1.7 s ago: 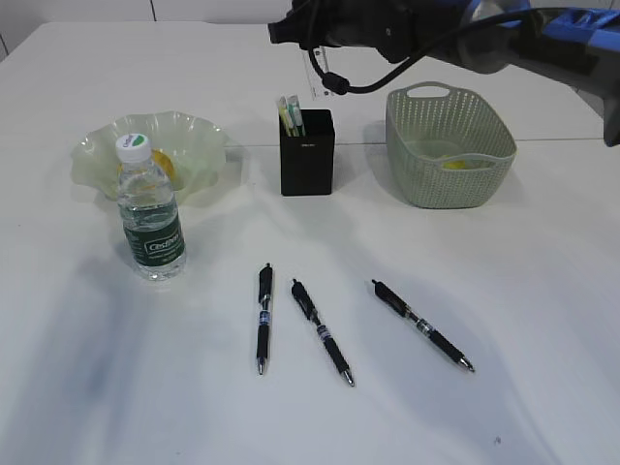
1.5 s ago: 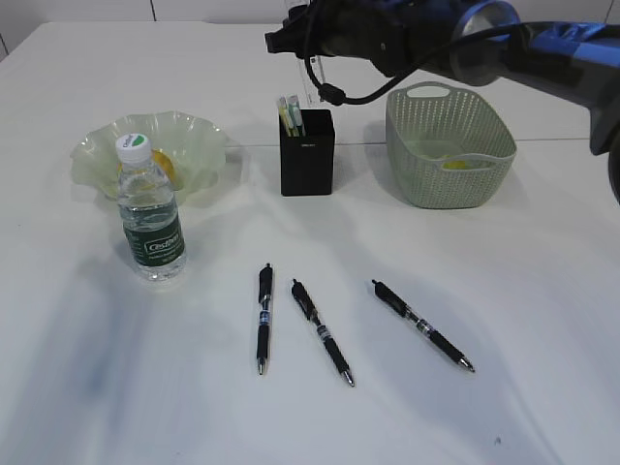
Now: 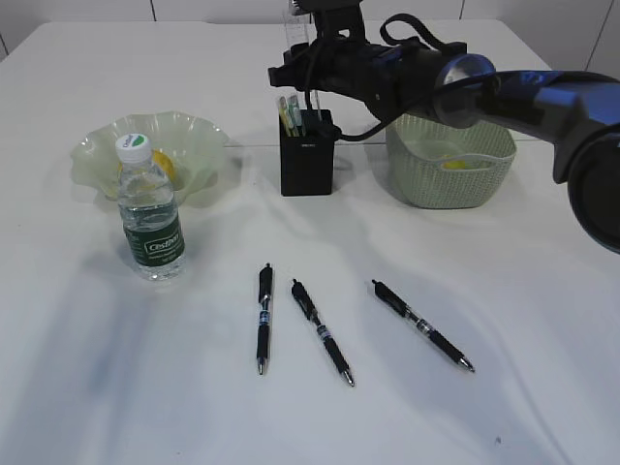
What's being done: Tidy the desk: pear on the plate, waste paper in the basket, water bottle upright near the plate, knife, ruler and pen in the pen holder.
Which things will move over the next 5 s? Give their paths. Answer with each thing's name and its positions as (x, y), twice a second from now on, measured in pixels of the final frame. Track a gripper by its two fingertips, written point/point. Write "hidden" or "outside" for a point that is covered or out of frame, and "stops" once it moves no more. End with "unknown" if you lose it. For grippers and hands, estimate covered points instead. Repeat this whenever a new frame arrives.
clear plastic ruler: (304, 72) (303, 83) (308, 84) (311, 85) (312, 96) (315, 119) (316, 128) stops
robot's right gripper: (293, 59)/(312, 55) (292, 71)/(311, 67) (295, 71)/(313, 67) (300, 74)/(319, 70) (301, 76)/(320, 72) (302, 79)/(323, 75) (304, 78)/(325, 74) (308, 69)/(329, 65) (316, 43)/(339, 39) (343, 6)/outside (371, 21)/(393, 12)

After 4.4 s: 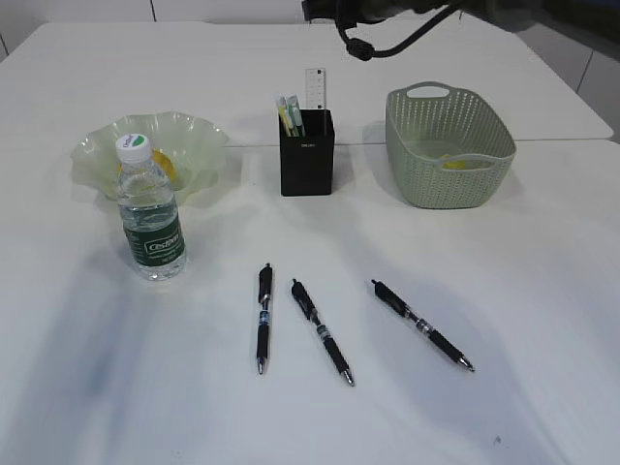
robot's right gripper: (339, 8)/(361, 2) (368, 16)/(390, 7) (385, 35)/(407, 26) (389, 70)/(410, 59) (387, 85)/(409, 75) (378, 87)/(399, 79) (390, 112)/(411, 103) (403, 98)/(426, 90) (423, 156)/(446, 147) (423, 195)/(445, 186) (403, 247)/(423, 238)

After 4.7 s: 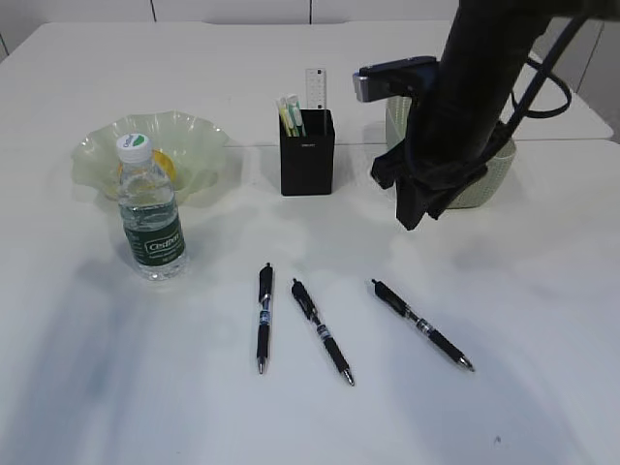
robot's right gripper: (407, 221)/(428, 212) (400, 263)/(419, 254) (399, 275)/(418, 266) (398, 293)/(416, 284) (394, 293)/(413, 283) (383, 295)/(407, 285) (383, 307)/(406, 297) (388, 308)/(410, 297) (395, 305)/(417, 293) (395, 304)/(417, 292) (391, 301)/(414, 290)

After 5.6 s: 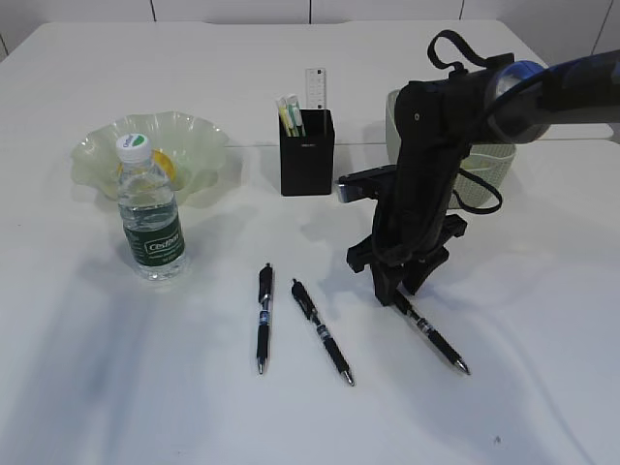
black click pen: (423, 325) (424, 325) (424, 324) (429, 322) (431, 322) (430, 322) (429, 322) (423, 317) (419, 311) (408, 287) (382, 229)
robot's right gripper: (384, 298)/(408, 288) (394, 299)/(417, 288) (395, 299)/(417, 288) (399, 297)/(414, 290) (401, 296)/(411, 292) (401, 296)/(411, 292) (400, 293)/(410, 289) (395, 285)/(404, 281) (396, 285)/(404, 282) (385, 258)/(393, 256) (362, 192)/(370, 190)

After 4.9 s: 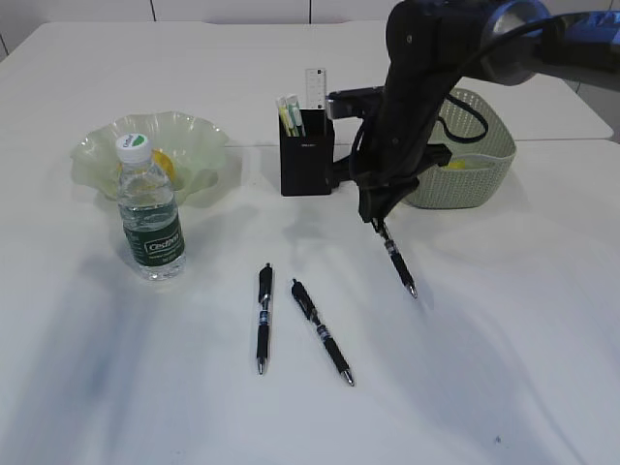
black click pen: (389, 246) (361, 176) (330, 109) (315, 60) (309, 42) (311, 57) (311, 72) (311, 86) (311, 89) (311, 89) (310, 105)
robot's right gripper: (369, 213)/(377, 211) (346, 140)/(354, 139) (322, 66)/(331, 65) (314, 6)/(322, 5) (310, 1)/(318, 1) (308, 19)/(316, 18) (307, 46)/(315, 45) (307, 55)/(315, 54) (307, 58)/(315, 56) stops

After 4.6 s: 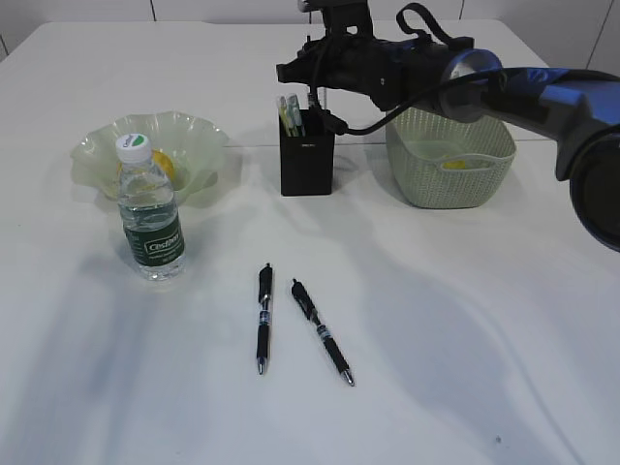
black click pen: (311, 89) (310, 107) (309, 125) (308, 133) (308, 133) (308, 133) hidden hidden hidden hidden hidden
robot's right gripper: (306, 58)/(316, 56) (305, 61)/(318, 58) (304, 64)/(320, 61) (308, 52)/(324, 48) (317, 37)/(335, 33) (328, 34)/(346, 30) (333, 85)/(351, 82) (328, 115)/(347, 113) (322, 136)/(342, 135) (297, 150)/(319, 149) (286, 173)/(308, 173)

